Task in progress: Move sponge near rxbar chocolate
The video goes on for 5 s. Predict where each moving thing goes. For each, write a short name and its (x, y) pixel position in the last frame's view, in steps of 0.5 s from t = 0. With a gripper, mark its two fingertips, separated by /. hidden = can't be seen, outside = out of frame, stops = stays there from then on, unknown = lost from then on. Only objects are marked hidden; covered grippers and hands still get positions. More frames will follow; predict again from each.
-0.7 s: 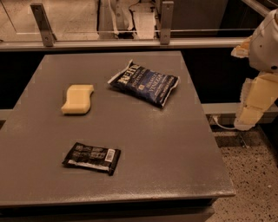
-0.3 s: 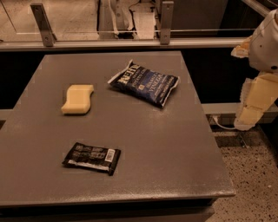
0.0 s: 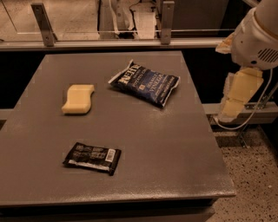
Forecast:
yellow sponge: (78, 100) (78, 100) (78, 100) (78, 100) (78, 100) (78, 100) (78, 100) (77, 99) (76, 96) (74, 92) (76, 85)
robot gripper with yellow fingers: (224, 119)/(218, 49) (178, 98)/(173, 38) (149, 90)/(146, 34) (128, 89)/(127, 35) (108, 88)/(108, 36) (90, 97)/(93, 50) (79, 108)/(85, 63) (77, 112)/(82, 73) (76, 109)/(79, 83) (76, 104)/(75, 80) (79, 97)/(74, 72)

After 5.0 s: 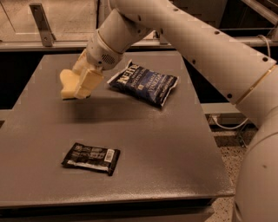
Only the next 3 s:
yellow sponge: (76, 85) (72, 98) (70, 105) (69, 108) (67, 111) (83, 117) (98, 122)
robot gripper with yellow fingers: (79, 97)/(74, 72) (80, 111)/(70, 83) (79, 118)/(67, 88) (78, 122)/(65, 90) (77, 126)/(63, 92) (87, 131)/(68, 82) (96, 137)/(72, 72)

